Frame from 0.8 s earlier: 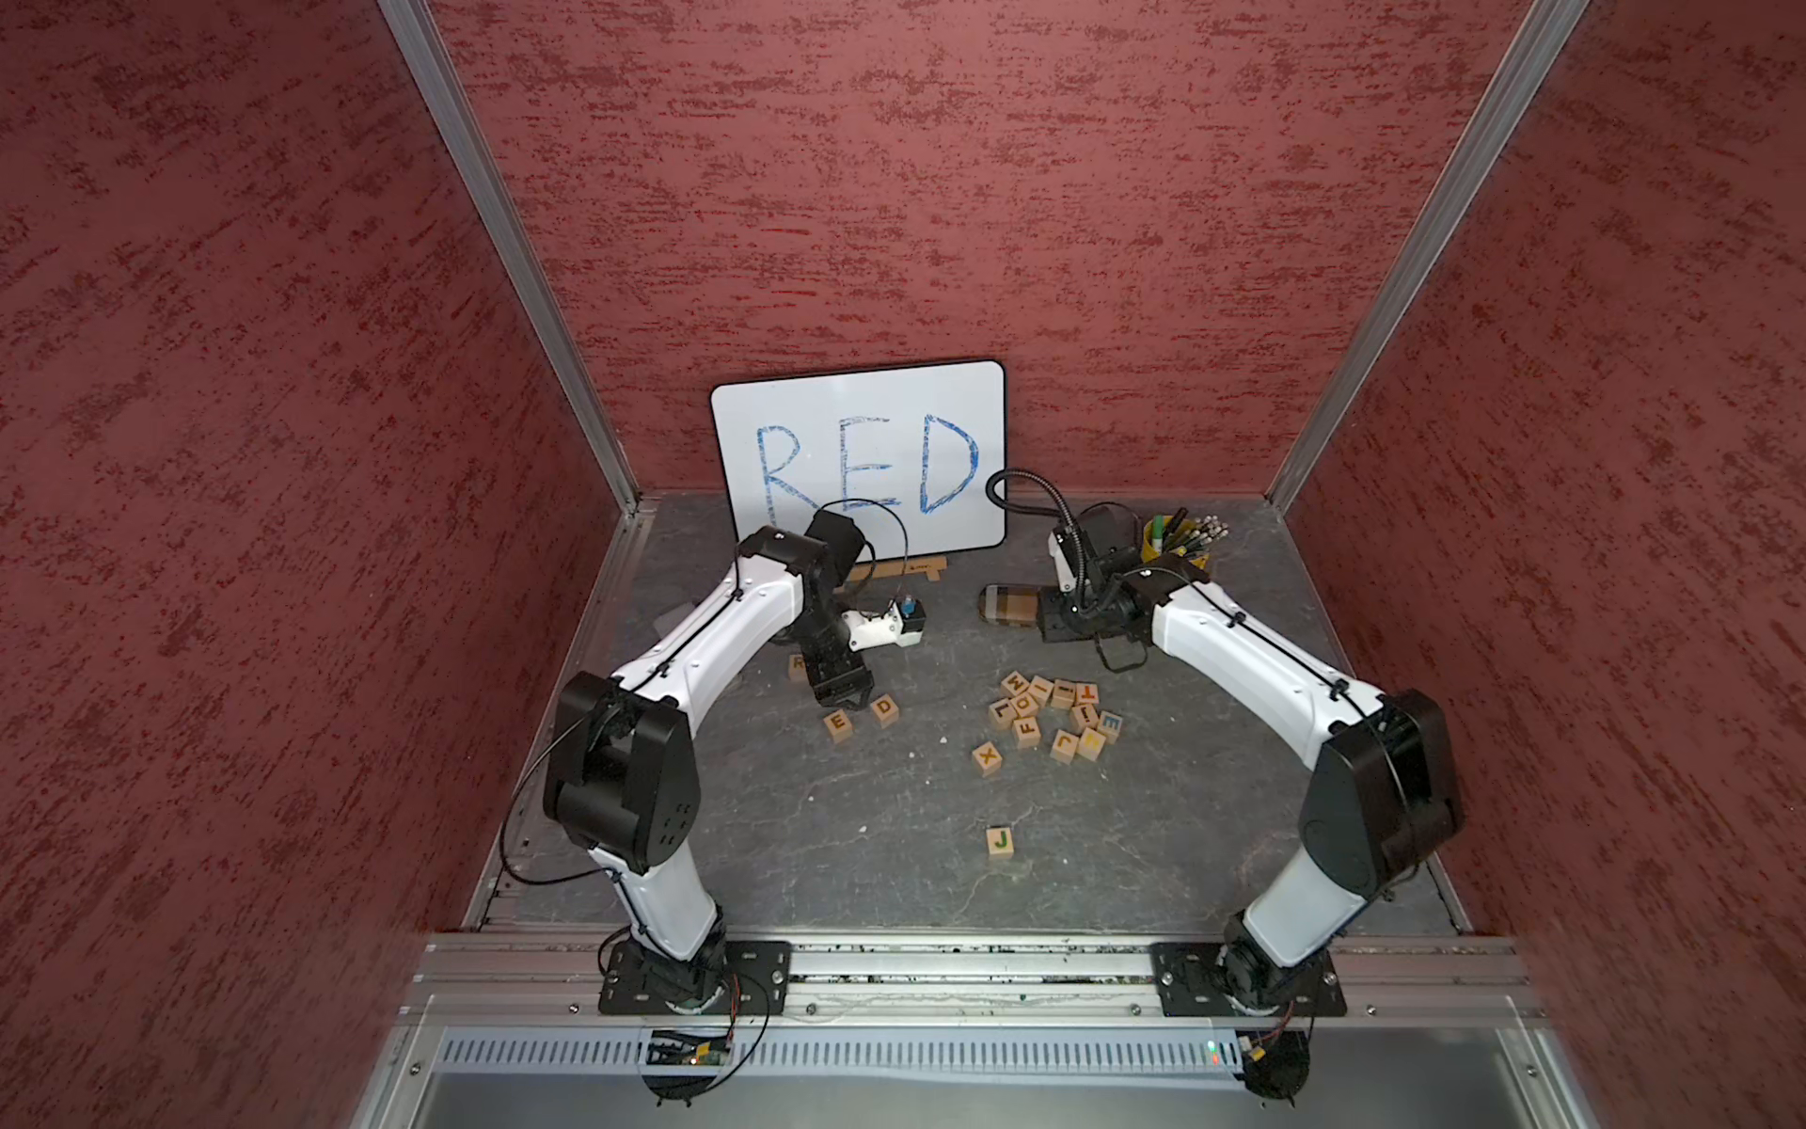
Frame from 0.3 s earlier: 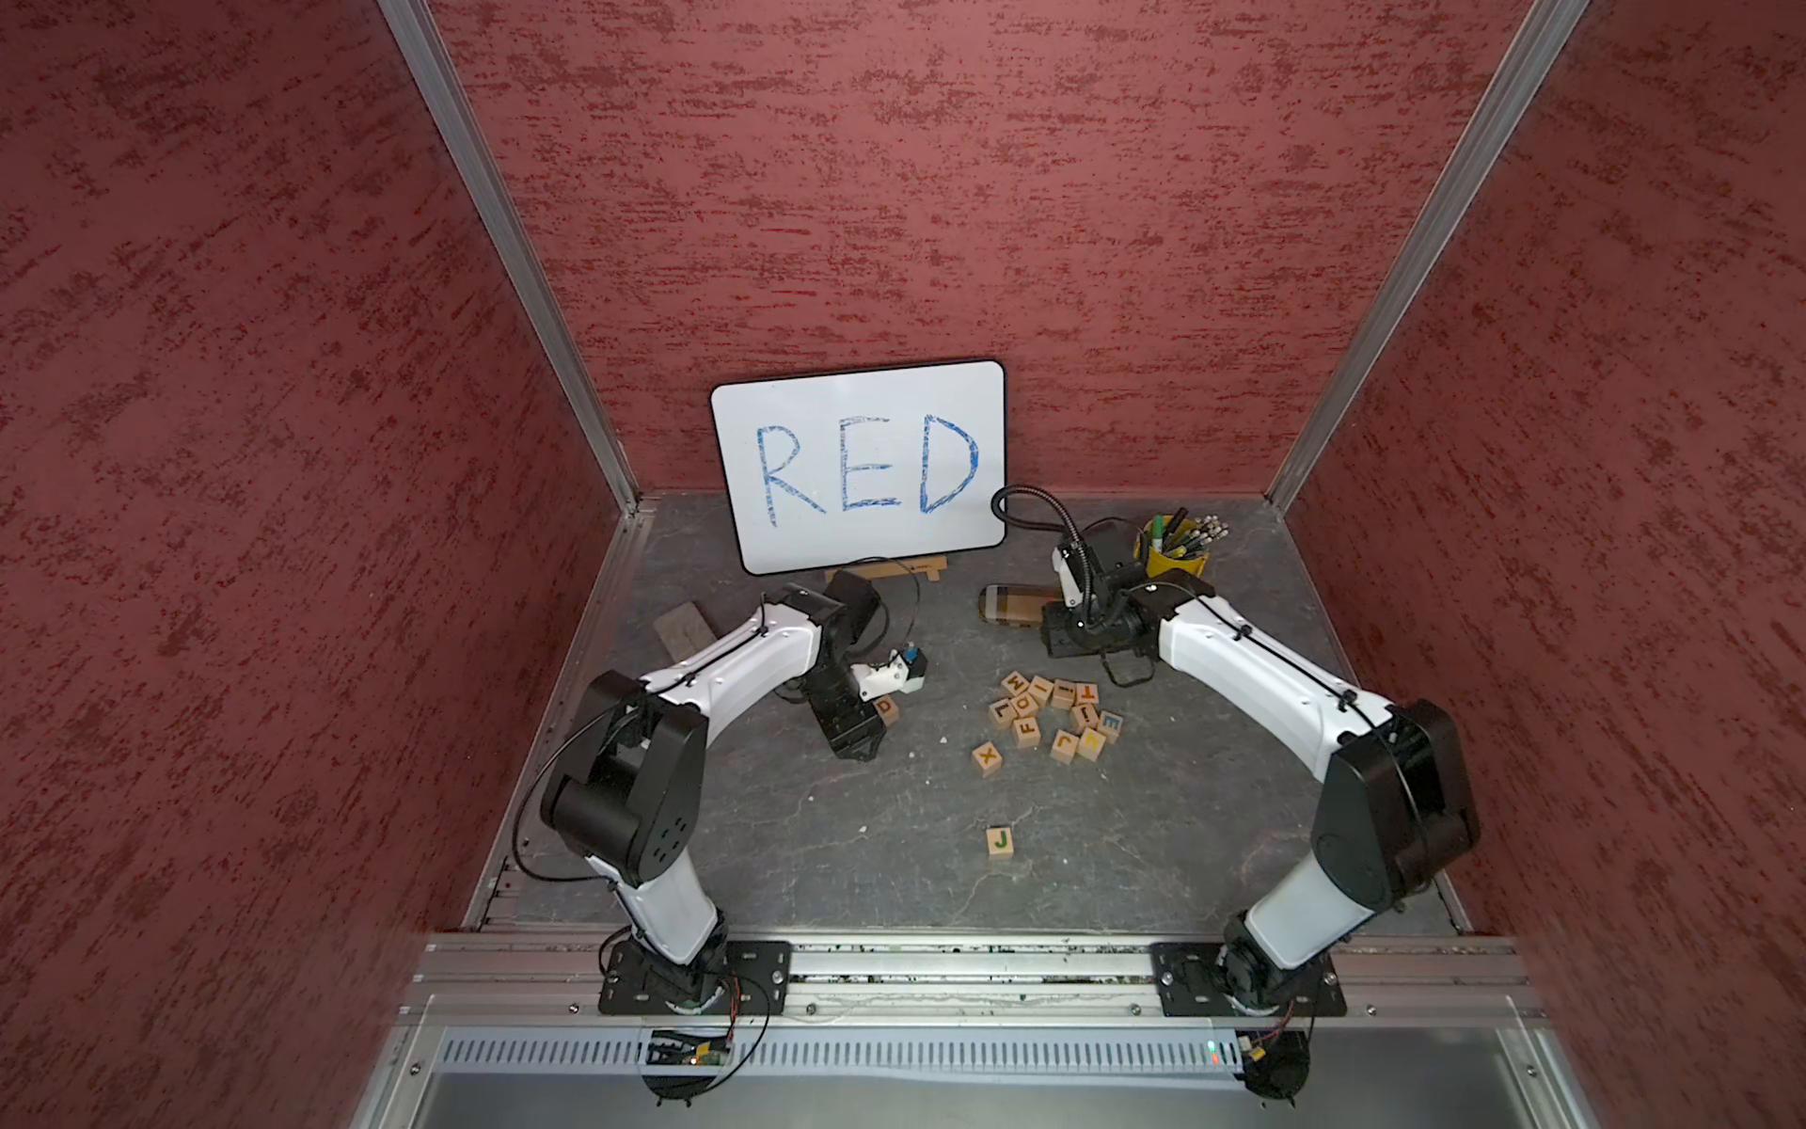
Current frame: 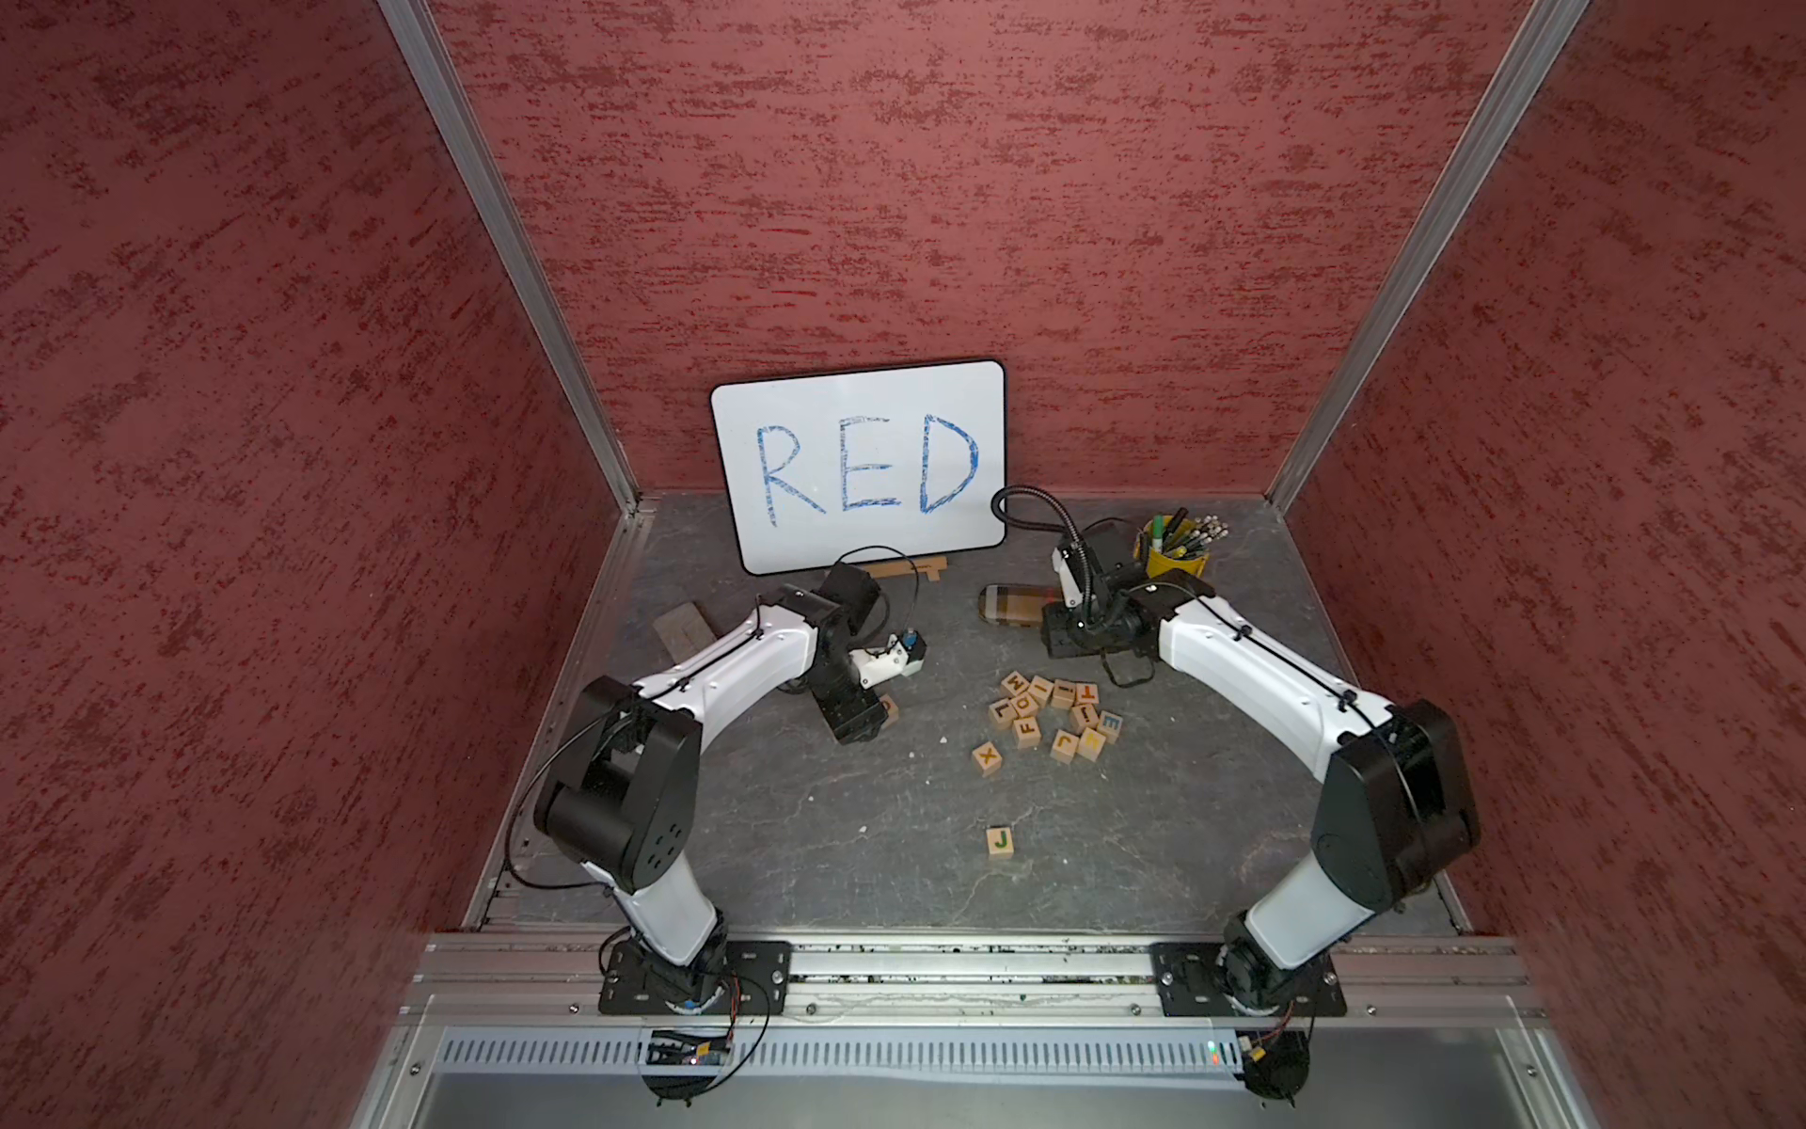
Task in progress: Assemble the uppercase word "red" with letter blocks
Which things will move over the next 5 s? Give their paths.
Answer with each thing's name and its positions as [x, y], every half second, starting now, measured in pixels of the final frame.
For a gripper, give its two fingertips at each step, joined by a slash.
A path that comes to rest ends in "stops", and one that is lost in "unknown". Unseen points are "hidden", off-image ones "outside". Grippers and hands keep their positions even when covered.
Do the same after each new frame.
robot's left gripper: [849, 697]/[871, 737] [833, 705]/[854, 742] [835, 711]/[850, 740] [838, 715]/[845, 732] [844, 651]/[848, 669] [831, 658]/[834, 674] [832, 648]/[838, 679] [844, 601]/[858, 644] [893, 689]/[911, 727] [882, 690]/[903, 727] [876, 690]/[898, 724]

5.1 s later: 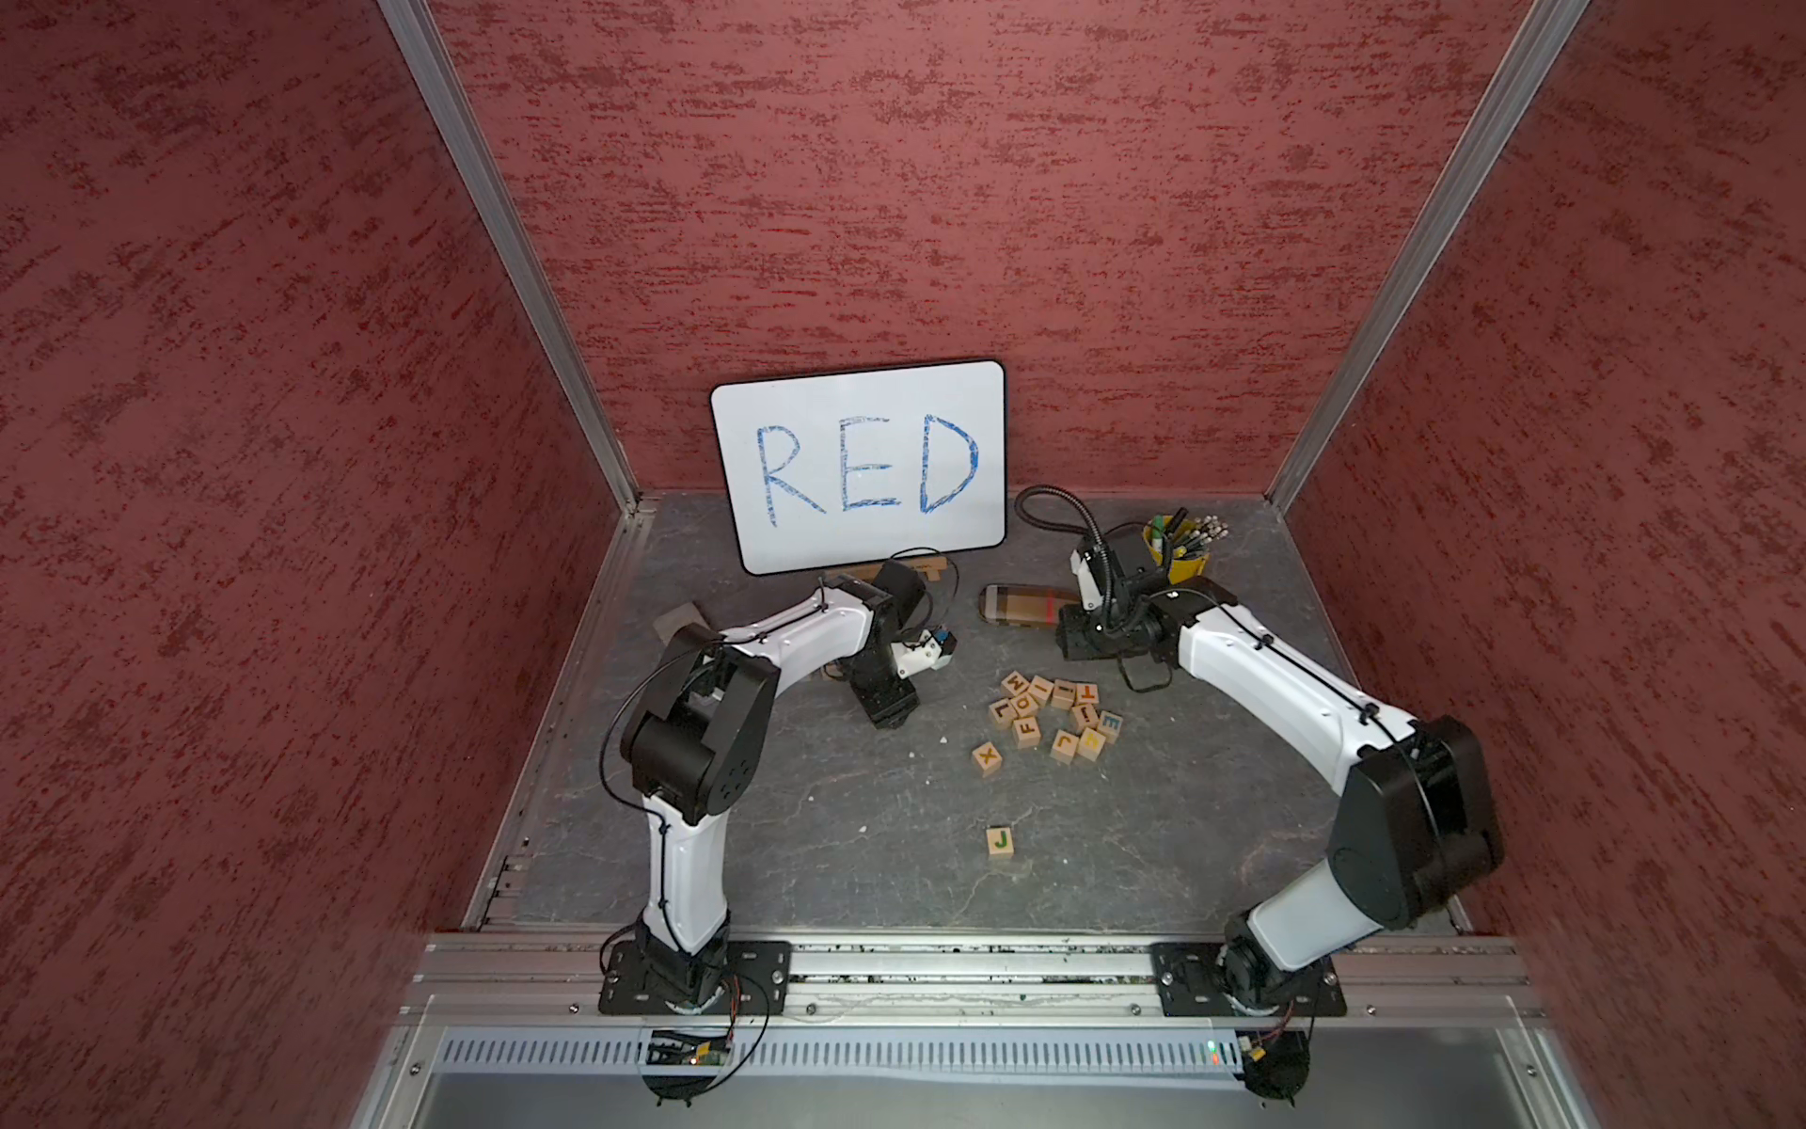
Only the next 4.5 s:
robot's left gripper: [877, 692]/[897, 725] [883, 700]/[892, 715] [868, 649]/[876, 664] [865, 649]/[871, 665] [862, 644]/[872, 673] [856, 606]/[879, 656] [737, 609]/[805, 640] [701, 677]/[765, 676] [718, 635]/[781, 636] [712, 629]/[776, 628]
robot's right gripper: [1058, 638]/[1088, 636] [1059, 638]/[1089, 636] [1059, 638]/[1089, 636] [1060, 639]/[1090, 638] [1061, 641]/[1091, 640] [1059, 632]/[1091, 631] [1063, 595]/[1127, 595] [1137, 610]/[1210, 616] [1217, 653]/[1292, 680] [1194, 623]/[1264, 641]

